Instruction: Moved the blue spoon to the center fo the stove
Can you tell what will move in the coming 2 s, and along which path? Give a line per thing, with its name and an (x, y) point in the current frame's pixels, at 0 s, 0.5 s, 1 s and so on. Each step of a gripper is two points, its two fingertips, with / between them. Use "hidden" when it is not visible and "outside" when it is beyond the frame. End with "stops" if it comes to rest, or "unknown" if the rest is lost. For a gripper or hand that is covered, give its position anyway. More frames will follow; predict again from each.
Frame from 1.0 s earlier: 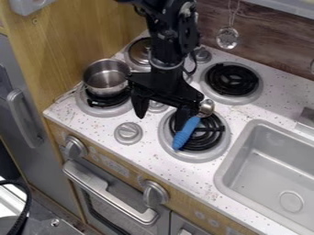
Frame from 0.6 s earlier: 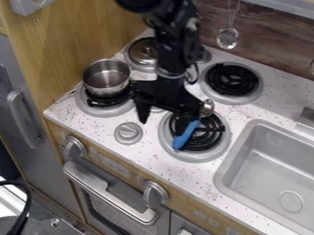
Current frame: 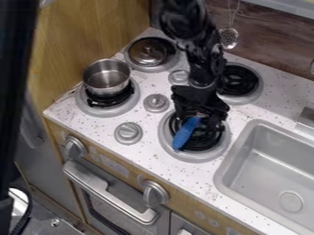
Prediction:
blue-handled metal spoon: (193, 125) (192, 124) (196, 106) (185, 101) (174, 97)
black robot gripper: (181, 122)/(210, 133) (183, 126)/(199, 133) (189, 111)/(201, 116) (177, 105)/(190, 110) (166, 100)/(179, 104)

